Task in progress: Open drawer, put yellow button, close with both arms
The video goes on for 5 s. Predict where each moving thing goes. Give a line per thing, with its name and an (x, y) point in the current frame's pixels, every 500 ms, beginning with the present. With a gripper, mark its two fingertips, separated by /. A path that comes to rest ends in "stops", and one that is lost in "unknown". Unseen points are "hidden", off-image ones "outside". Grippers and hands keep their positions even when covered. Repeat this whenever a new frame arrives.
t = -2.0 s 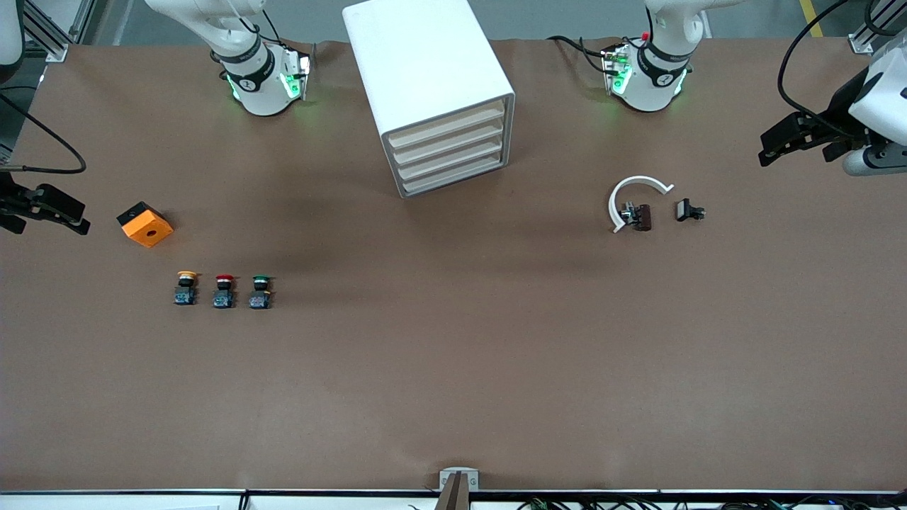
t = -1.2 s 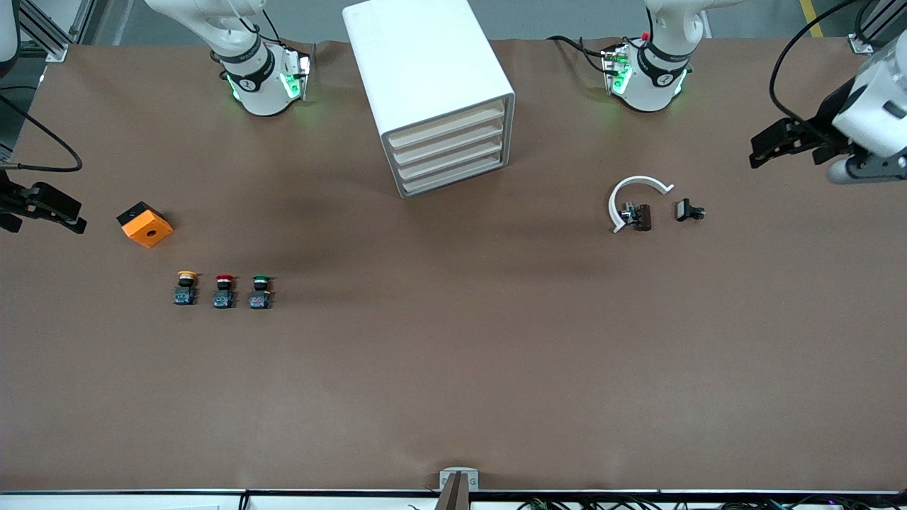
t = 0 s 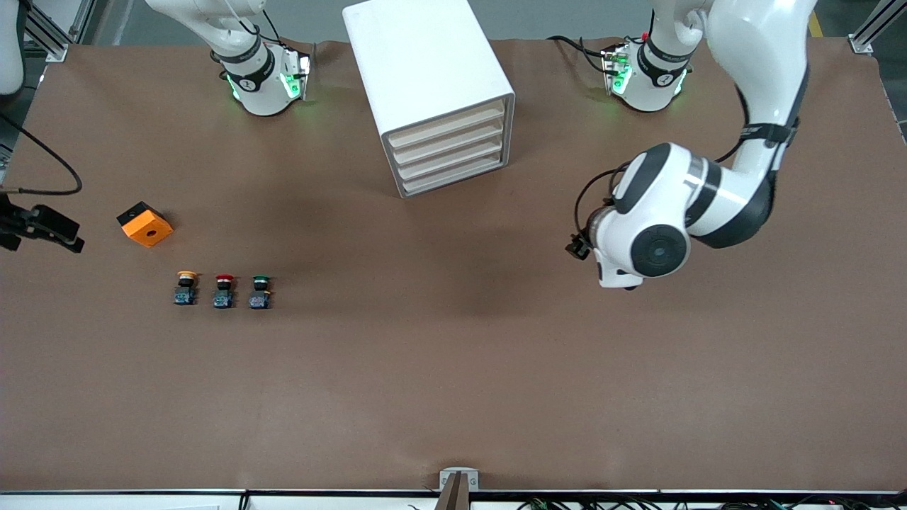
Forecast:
yellow push button: (186, 288) (186, 288) (186, 288) (186, 288) (186, 288) (186, 288) (185, 288) (182, 290) (176, 264) (242, 216) (380, 169)
white drawer: (431, 74) (431, 74) (431, 74) (431, 74) (431, 74) (431, 74) (431, 74) (431, 74) (443, 103) (454, 128) (453, 133)
robot's left gripper: (575, 236)/(603, 203) (554, 214)/(581, 180) (530, 199)/(552, 164) (497, 185)/(509, 150) (462, 172)/(471, 141) (456, 162)/(459, 132) (454, 144)/(455, 120) (450, 120)/(450, 116) (467, 151)/(467, 147) (484, 185)/(484, 178) (511, 238)/(513, 204)
robot's right gripper: (21, 247)/(80, 249) (33, 272)/(89, 275) (44, 267)/(96, 262) (105, 291)/(148, 285) (145, 301)/(184, 295) (156, 299)/(193, 292) (166, 293)/(199, 288) (178, 295)/(193, 292) (157, 270)/(174, 269) (226, 203)/(245, 209) (376, 146)/(392, 158)

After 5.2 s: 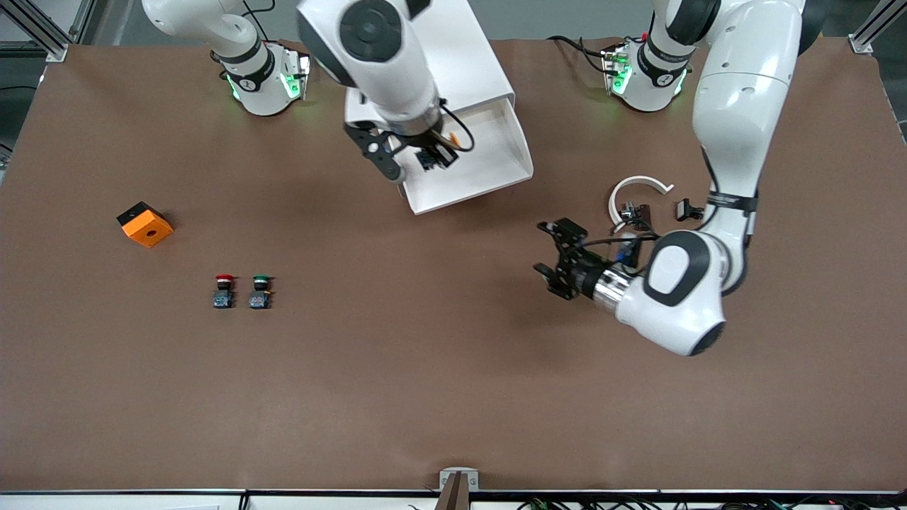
yellow push button: (438, 149) (449, 170) (455, 182) (455, 183) (456, 183) (450, 166) (439, 137) (434, 126) stops
white drawer: (452, 135) (452, 135) (452, 135) (452, 135) (452, 135) (446, 119) (435, 88) (431, 74) stops
robot's left gripper: (534, 262)/(536, 224) (586, 295)/(598, 252) (573, 287)/(602, 255) (519, 273)/(556, 255) (479, 238)/(517, 228) (463, 189)/(502, 184) (446, 154)/(484, 150) (441, 145)/(479, 142) (520, 244)/(562, 232) (669, 282)/(715, 263) (781, 228)/(836, 214)
robot's right gripper: (426, 146)/(440, 159) (447, 174)/(457, 189) (448, 170)/(461, 189) (406, 142)/(435, 178) (219, 150)/(265, 171) (133, 218)/(178, 218) (130, 231)/(174, 230) (124, 232)/(170, 231) (123, 237)/(169, 235) (106, 242)/(153, 241) (56, 240)/(109, 240)

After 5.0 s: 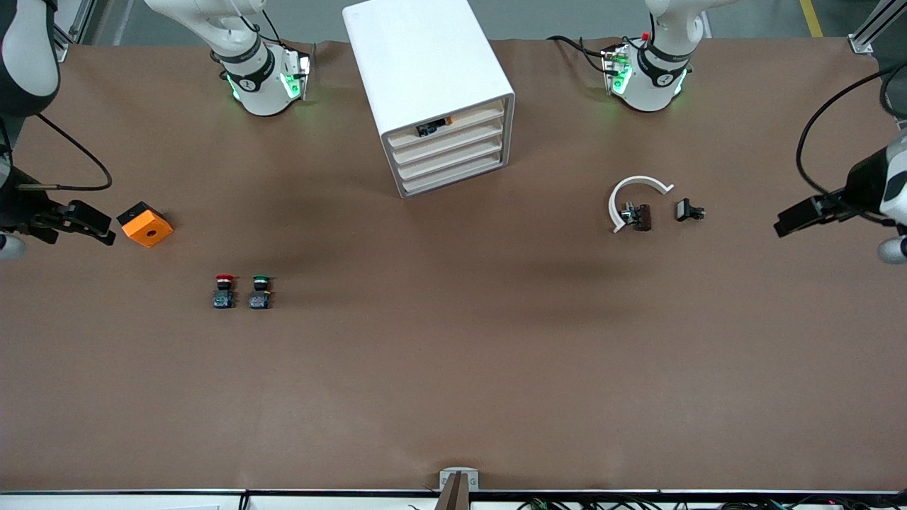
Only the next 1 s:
robot's left gripper: (779, 231)/(834, 217) (774, 177)/(834, 169) (741, 139)/(799, 133)
robot's right gripper: (58, 239)/(111, 240) (29, 236)/(87, 237) (30, 231)/(87, 232)

